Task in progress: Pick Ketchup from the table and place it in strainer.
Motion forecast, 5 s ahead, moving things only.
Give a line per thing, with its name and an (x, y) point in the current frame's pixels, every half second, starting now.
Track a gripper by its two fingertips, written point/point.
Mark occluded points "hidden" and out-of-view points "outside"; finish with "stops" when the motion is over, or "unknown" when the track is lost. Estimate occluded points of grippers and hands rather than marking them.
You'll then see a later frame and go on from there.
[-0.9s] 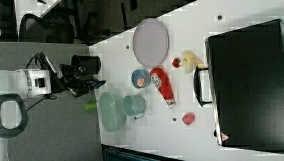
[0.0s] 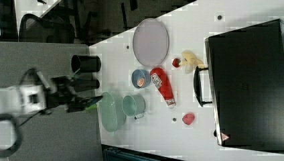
red ketchup bottle: (162, 86) (162, 86) (162, 86) (162, 86) (162, 84) (161, 83) (161, 81) (137, 84) (111, 88) (102, 95) (100, 105)
black robot gripper: (102, 97)/(90, 83) (130, 92)/(121, 86) (148, 84)/(142, 83) (161, 83)/(154, 81) (163, 84)/(157, 82) (165, 85)/(160, 83) (167, 86)/(162, 84) (142, 89)/(137, 88) (116, 93)/(110, 92) (105, 101)/(101, 100) (103, 111)/(99, 110)

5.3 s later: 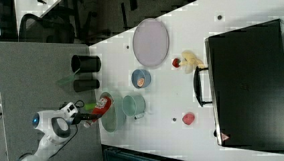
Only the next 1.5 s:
red ketchup bottle: (99, 110) (106, 113) (111, 114) (112, 111)
black robot gripper: (102, 116)/(98, 116) (106, 113)/(99, 110) (107, 109)/(96, 103) (97, 101)/(80, 89)

